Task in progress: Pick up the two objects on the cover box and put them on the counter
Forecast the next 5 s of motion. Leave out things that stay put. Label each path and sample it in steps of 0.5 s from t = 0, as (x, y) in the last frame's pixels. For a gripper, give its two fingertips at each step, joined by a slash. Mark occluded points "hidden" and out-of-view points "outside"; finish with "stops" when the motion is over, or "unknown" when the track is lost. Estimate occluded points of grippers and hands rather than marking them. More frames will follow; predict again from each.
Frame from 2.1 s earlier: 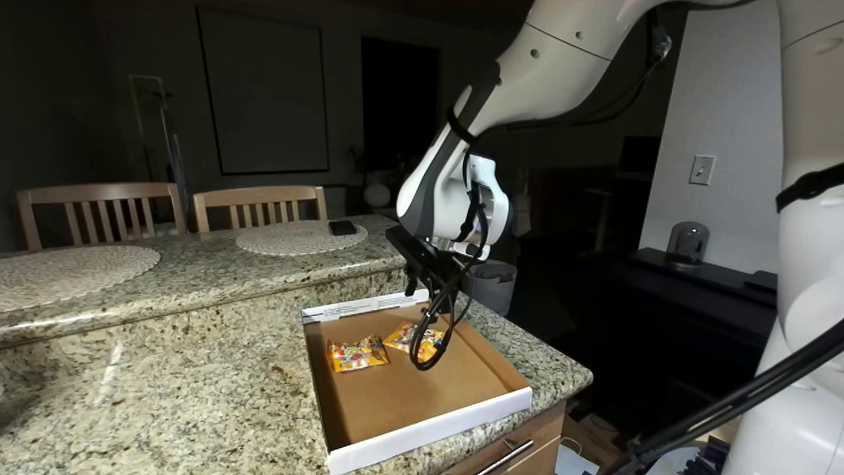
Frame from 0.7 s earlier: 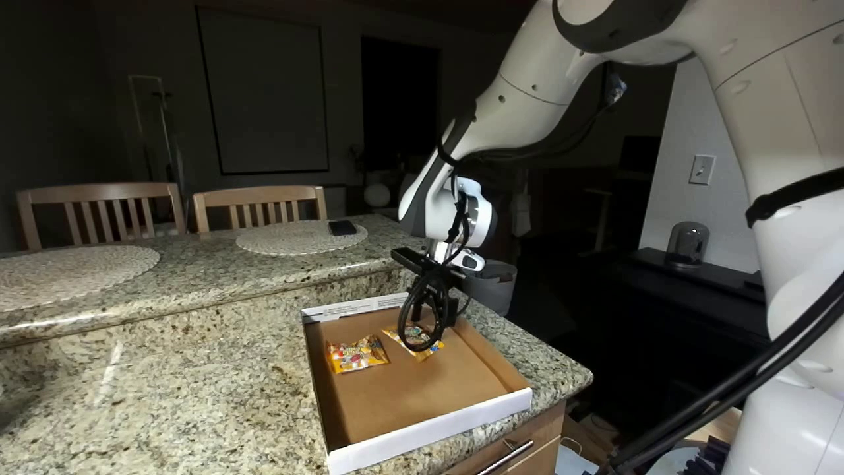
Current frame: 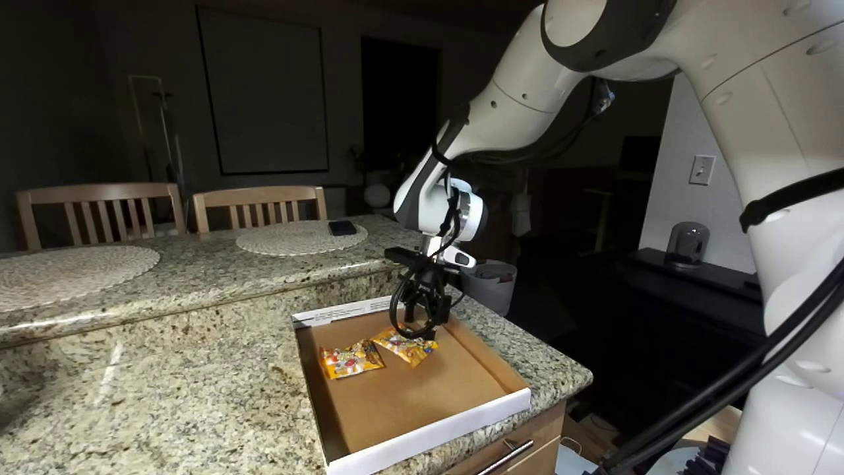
yellow candy packet: (406, 346) (390, 353) (390, 356) (392, 356) (393, 360) (396, 358) (399, 356) (402, 354) (402, 354) (402, 353) (384, 351)
yellow candy packet: (351, 360) (335, 376) (334, 377) (334, 377) (334, 377) (334, 377) (334, 377) (334, 377) (334, 377) (334, 377) (327, 373)
white cardboard box lid: (400, 377) (387, 386) (386, 387) (386, 387) (386, 387) (386, 387) (386, 387) (386, 387) (386, 387) (386, 386) (378, 383)
gripper: (429, 340)/(408, 327) (413, 344)/(388, 331) (412, 346)/(384, 334) (413, 350)/(384, 337) (419, 352)/(381, 343) (421, 347)/(380, 339) (436, 352)/(399, 344) (443, 344)/(408, 332) (425, 347)/(389, 332) (433, 351)/(401, 332) (405, 345)/(379, 319)

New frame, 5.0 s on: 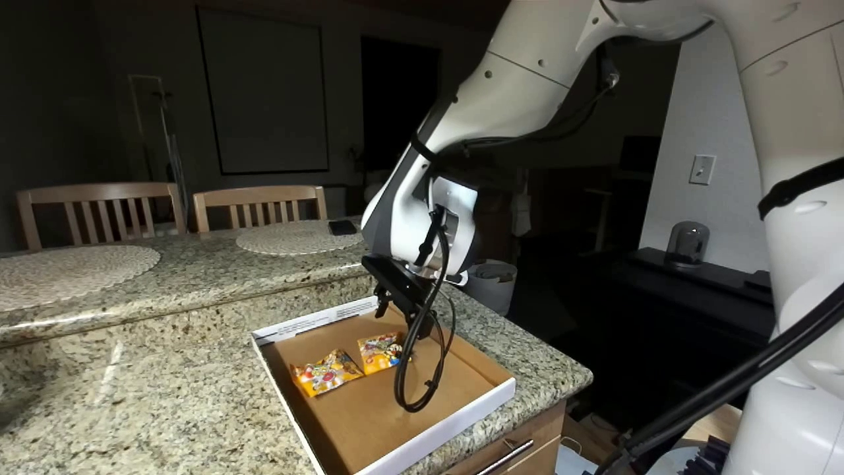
yellow candy packet: (384, 351) (386, 355) (385, 353) (381, 352) (377, 349) (370, 336) (353, 294) (340, 261) (335, 257) stops
gripper: (405, 345)/(379, 319) (414, 354)/(385, 332) (417, 352)/(389, 331) (408, 351)/(392, 340) (399, 344)/(397, 342) (393, 331)/(392, 330) (377, 292)/(376, 290) (366, 234)/(365, 232) (358, 230)/(357, 229) (351, 233)/(347, 220) (365, 271)/(349, 247)

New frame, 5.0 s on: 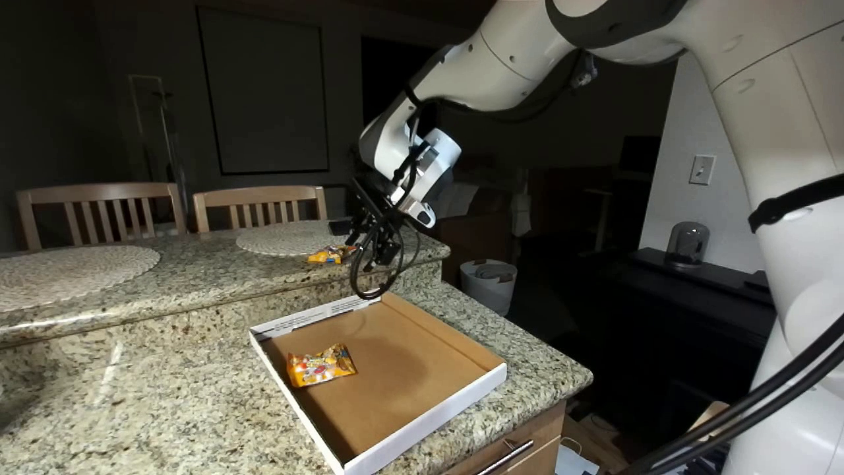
gripper: (365, 271)/(349, 247) (386, 316)/(358, 294) (382, 337)/(343, 322) (375, 345)/(333, 335) (361, 345)/(323, 331) (362, 340)/(324, 325) (353, 350)/(315, 335) (352, 351)/(325, 342) (344, 350)/(327, 345) (350, 352)/(314, 342) (342, 358)/(311, 350)

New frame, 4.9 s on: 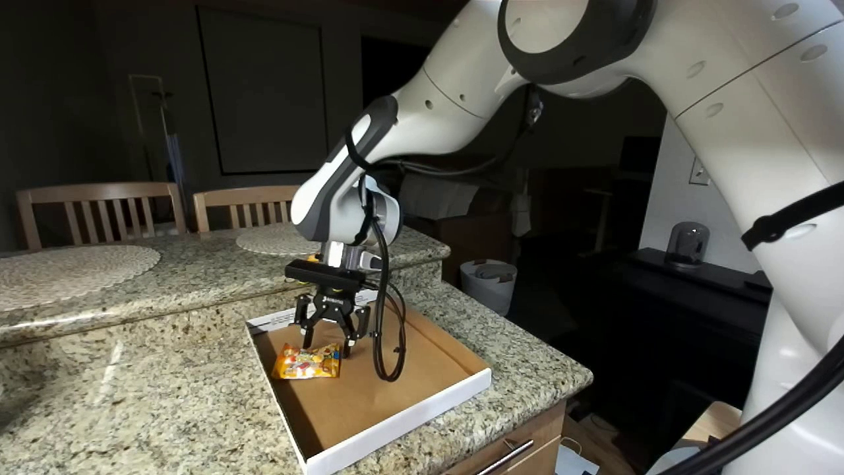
yellow candy packet: (307, 362) (301, 362) (298, 358) (296, 334) (294, 297) (296, 258) (302, 217) (301, 244) (295, 253) stops
gripper: (345, 357)/(309, 348) (334, 358)/(318, 354) (326, 354)/(326, 354) (318, 334)/(316, 334) (300, 286)/(298, 285) (305, 241)/(304, 240) (311, 200)/(310, 198) (313, 233)/(310, 228) (312, 234)/(299, 214) (343, 264)/(319, 235) (360, 299)/(327, 274)

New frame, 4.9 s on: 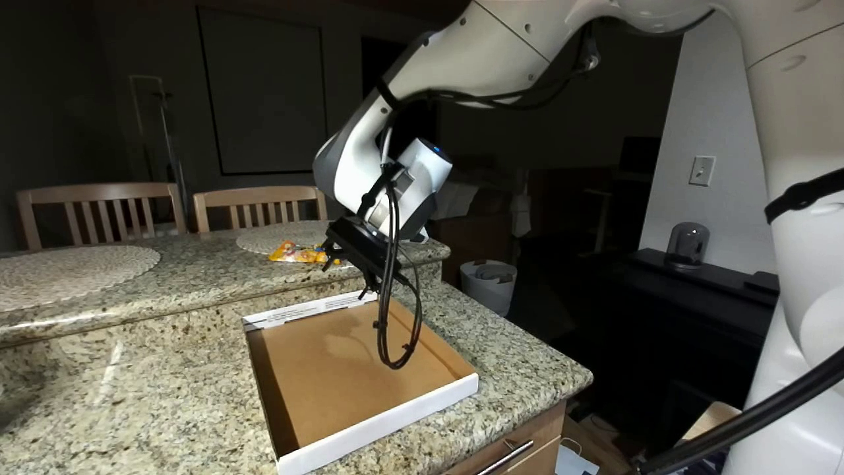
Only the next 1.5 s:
gripper: (358, 295)/(326, 270) (404, 335)/(364, 323) (403, 304)/(362, 308) (430, 246)/(396, 260)

